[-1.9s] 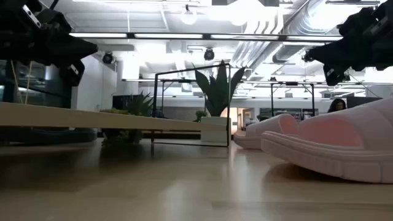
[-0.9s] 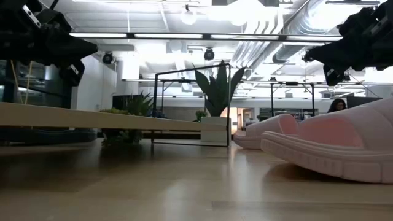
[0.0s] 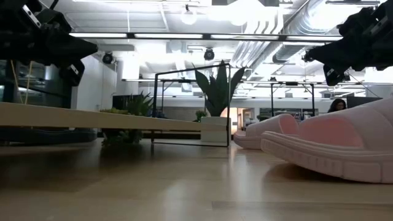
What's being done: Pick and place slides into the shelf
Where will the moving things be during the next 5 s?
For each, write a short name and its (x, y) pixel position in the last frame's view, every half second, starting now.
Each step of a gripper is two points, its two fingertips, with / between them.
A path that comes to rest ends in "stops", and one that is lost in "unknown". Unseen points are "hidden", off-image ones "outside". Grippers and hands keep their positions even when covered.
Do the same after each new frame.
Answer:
robot's right gripper: (308, 56)/(308, 56) (308, 56)/(308, 56) (308, 56)/(308, 56) (308, 56)/(308, 56) (306, 48)/(306, 48) (300, 56)/(300, 56) (300, 56)/(300, 56) (300, 56)/(300, 56) (300, 59)/(300, 59) (308, 17)/(308, 17) (306, 3)/(306, 3)

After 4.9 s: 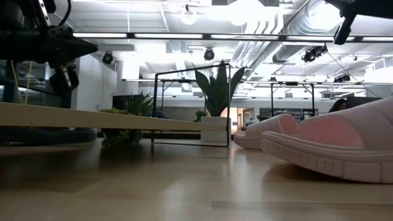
robot's right gripper: outside (287, 33)/(287, 33) (278, 41)/(284, 56) (279, 63)/(289, 76) (279, 91)/(291, 104) (280, 107)/(292, 120) (275, 109)/(286, 120) (269, 111)/(281, 122) (260, 121)/(272, 133) (259, 123)/(268, 132) (261, 125)/(264, 128)

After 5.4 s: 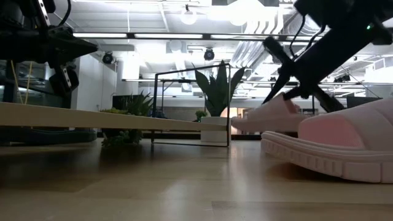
pink slide sandal: (297, 118) (299, 95) (291, 79) (256, 74) (207, 76) (182, 83) (179, 87) (178, 89) (179, 90) stops
robot's left gripper: (97, 48)/(97, 48) (97, 48)/(97, 48) (97, 49)/(97, 49) (96, 47)/(96, 47) (96, 47)/(96, 47) (96, 47)/(96, 47) (96, 47)/(96, 47) (95, 47)/(95, 47) (95, 47)/(95, 47) (96, 47)/(96, 47) (98, 72)/(97, 61)
robot's right gripper: (263, 107)/(263, 107) (275, 88)/(275, 89) (259, 57)/(259, 57) (220, 50)/(220, 50) (171, 58)/(171, 58) (156, 70)/(157, 70) (157, 72)/(157, 72) (151, 71)/(151, 71) (149, 68)/(151, 73) (150, 68)/(154, 77) (149, 68)/(153, 77)

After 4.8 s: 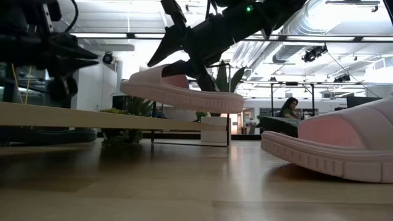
pink slide sandal: (179, 91) (182, 94) (186, 84) (181, 90) (182, 99) (177, 107) stops
robot's left gripper: (98, 63)/(98, 59) (99, 74)/(97, 59) stops
robot's right gripper: (149, 67)/(153, 76) (151, 71)/(155, 80) (153, 68)/(159, 76) (153, 70)/(159, 78) (152, 79)/(158, 86) (152, 86)/(158, 94) (162, 87)/(169, 94) (177, 62)/(184, 69) (241, 45)/(250, 51) (251, 85)/(261, 91) (246, 93)/(259, 113)

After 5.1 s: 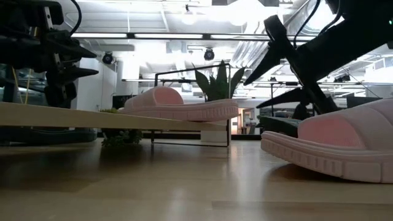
pink slide sandal: (177, 107) (177, 107) (177, 107) (177, 107) (176, 107) (175, 106) (170, 104) (164, 102) (162, 101) (160, 100) (146, 102)
robot's right gripper: (243, 87)/(254, 107) (235, 92)/(247, 112) (228, 99)/(240, 120) (220, 100)/(232, 120) (224, 108)/(230, 119) (227, 114)/(231, 119) (225, 107)/(229, 113) (215, 100)/(218, 105) (214, 99)/(218, 104) (212, 98)/(215, 102) (194, 104)/(198, 109)

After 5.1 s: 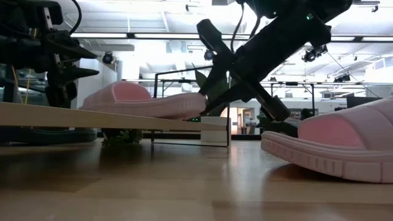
pink slide sandal: (350, 143) (350, 143) (350, 143) (350, 143) (350, 143) (350, 143) (350, 143) (350, 143) (343, 141) (337, 139) (333, 138)
robot's right gripper: (194, 108)/(198, 112) (194, 107)/(200, 114) (194, 107)/(206, 121) (203, 101)/(216, 115) (247, 73)/(261, 85) (309, 65)/(328, 80) (372, 65)/outside (380, 93)/outside (346, 95)/(370, 113) (343, 103)/(344, 104) (324, 91)/(324, 92)

